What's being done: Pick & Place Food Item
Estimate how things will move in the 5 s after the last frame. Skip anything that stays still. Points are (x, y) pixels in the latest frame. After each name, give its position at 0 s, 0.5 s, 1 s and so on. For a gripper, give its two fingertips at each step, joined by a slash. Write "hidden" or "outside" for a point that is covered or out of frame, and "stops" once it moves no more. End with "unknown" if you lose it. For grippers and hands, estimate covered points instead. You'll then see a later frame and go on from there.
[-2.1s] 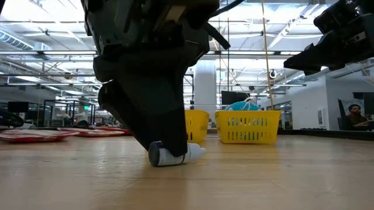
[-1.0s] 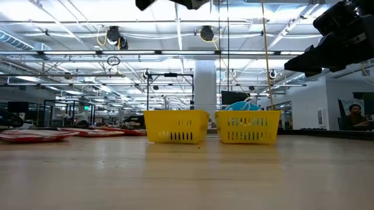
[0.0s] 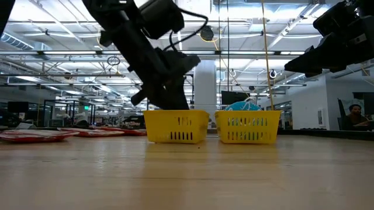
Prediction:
red food packet: (37, 136) (37, 136) (37, 136) (37, 136) (37, 136) (39, 134) (46, 128) (52, 123) (93, 88) (158, 32) (185, 33)
robot's left gripper: (186, 116)/(190, 114) (187, 122)/(192, 120) (174, 96)/(189, 85) (80, 85)/(98, 79) (61, 129)/(73, 136) (40, 132)/(52, 144) (29, 128)/(40, 140) (46, 136)/(46, 136) (112, 53)/(112, 53) outside (183, 8)/(183, 8)
robot's right gripper: (288, 64)/(284, 67) (288, 65)/(285, 67) (288, 66)/(285, 68) (290, 71)/(286, 73) (290, 71)/(286, 73) (290, 71)/(286, 73) (290, 71)/(286, 73) (290, 71)/(286, 73) (290, 71)/(286, 73) (290, 74)/(287, 76) (291, 75)/(287, 77)

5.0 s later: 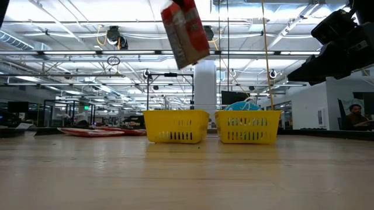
red food packet: (185, 33) (187, 58) (214, 84) (228, 103) (222, 110) (220, 110) (218, 128) (217, 132) stops
robot's left gripper: (183, 8)/(183, 8) (190, 34)/(189, 35) (220, 64)/(220, 64) (229, 86)/(229, 86) (212, 99)/(212, 99) (209, 97)/(209, 98) (201, 92)/(201, 100) (196, 68)/(198, 62) (171, 58)/(174, 48) (126, 96)/(139, 91) (104, 108)/(120, 105)

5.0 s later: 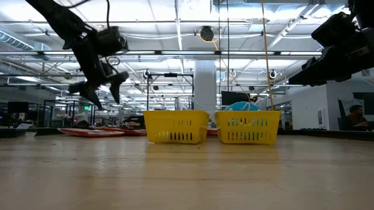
red food packet: (121, 131) (121, 131) (122, 132) (124, 131) (135, 109) (151, 72) (165, 52) (182, 58) (202, 71) (218, 87) (221, 100)
robot's left gripper: (104, 108)/(120, 105) (97, 127)/(112, 127) (100, 135)/(114, 134) (107, 135)/(108, 135) (119, 112)/(119, 112) (136, 61)/(136, 61) (150, 28)/(150, 28) (168, 32)/(168, 32) (184, 47)/(184, 47) (209, 58)/(209, 58) (212, 80)/(212, 79)

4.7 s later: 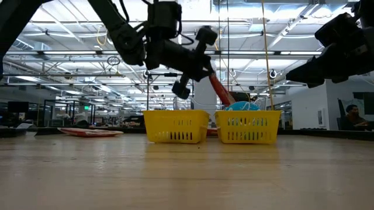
red food packet: (223, 95) (220, 103) (222, 104) (222, 114) (219, 128) stops
red food packet: (91, 132) (91, 132) (91, 132) (91, 132) (91, 132) (91, 132) (91, 132) (91, 132) (91, 132) (89, 130) (117, 119)
robot's left gripper: (213, 71)/(213, 70) (211, 80)/(212, 79) (213, 83)/(218, 74) (213, 60)/(222, 48) (179, 54)/(189, 48) (104, 85)/(118, 86) (77, 114)/(91, 118) (89, 127)/(101, 127) (88, 137)/(100, 140) (90, 144)/(92, 144) (123, 107)/(123, 107)
robot's right gripper: (289, 77)/(286, 79) (290, 78)/(287, 80) (290, 79)/(287, 81) (292, 78)/(289, 80) (289, 49)/(286, 51) (288, 41)/(285, 43) (286, 47)/(283, 49) stops

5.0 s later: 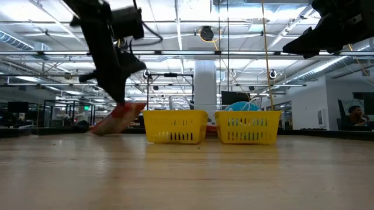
red food packet: (117, 119) (154, 72) (176, 69) (191, 83) (198, 101) (208, 111) (214, 124) stops
robot's left gripper: (123, 107)/(123, 107) (157, 52)/(157, 52) (182, 33)/(182, 33) (195, 60)/(195, 60) (209, 80)/(209, 80) (216, 76)/(224, 64) outside (140, 1)/outside (110, 31)/(92, 9) (100, 39)/(83, 21) (99, 47)/(84, 32)
robot's right gripper: (286, 47)/(283, 49) (286, 47)/(283, 49) (286, 47)/(283, 49) (286, 47)/(283, 49) (286, 47)/(283, 49) (286, 47)/(283, 49) (288, 41)/(285, 44) (298, 32)/(294, 36) (306, 31)/(302, 35) (306, 27)/(303, 31) (300, 56)/(297, 59)

